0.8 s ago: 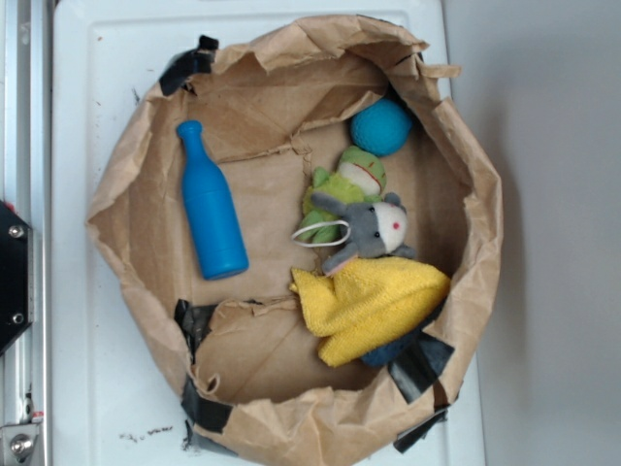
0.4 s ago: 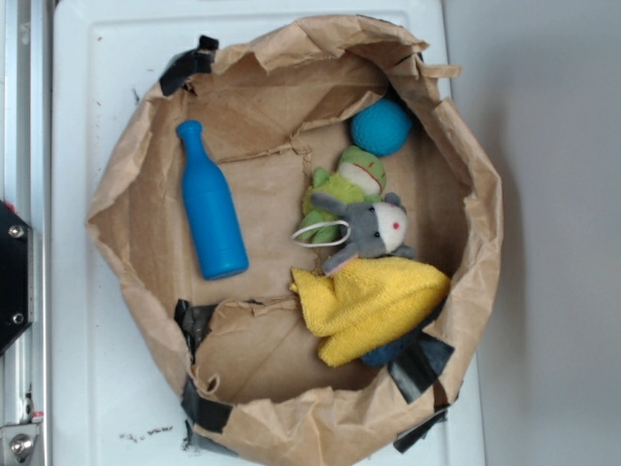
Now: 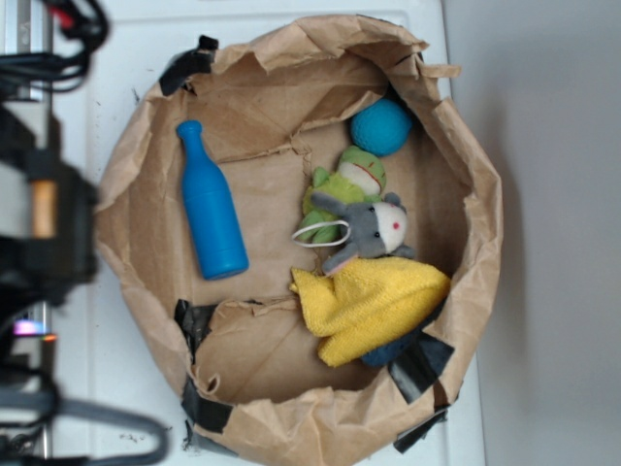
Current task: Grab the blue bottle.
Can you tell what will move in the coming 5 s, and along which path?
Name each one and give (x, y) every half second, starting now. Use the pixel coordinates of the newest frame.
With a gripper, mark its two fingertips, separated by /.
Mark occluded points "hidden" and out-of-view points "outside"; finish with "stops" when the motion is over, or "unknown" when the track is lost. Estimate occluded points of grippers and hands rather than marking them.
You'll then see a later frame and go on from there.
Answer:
robot's right gripper: (52, 193)/(39, 360) (234, 174)/(175, 311) (315, 177)/(233, 290) (318, 178)/(235, 290) (333, 179)/(248, 252) (333, 150)/(253, 214) (309, 159)/(229, 215) (277, 191)/(195, 237) (258, 197)/(173, 237) (256, 180)/(172, 221) (260, 193)/(179, 234)

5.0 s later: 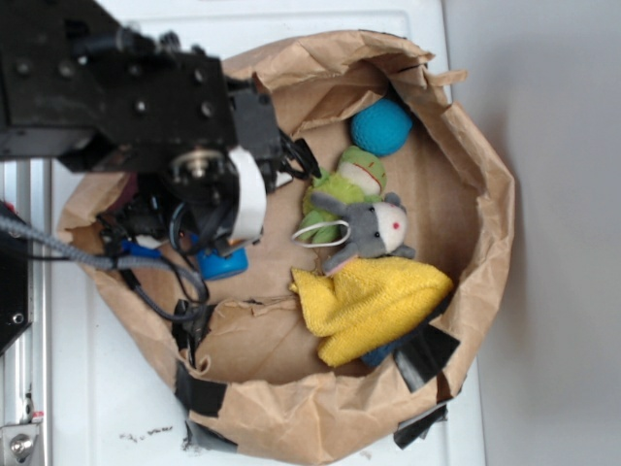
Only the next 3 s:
blue plastic bottle: (213, 206) hidden hidden hidden hidden (212, 153) (184, 129)
robot's right gripper: (260, 193)/(179, 234) (276, 231)/(201, 270) (272, 241)/(211, 270) (262, 228)/(201, 260) (281, 191)/(215, 235) (287, 146)/(235, 224) (255, 89)/(236, 190)

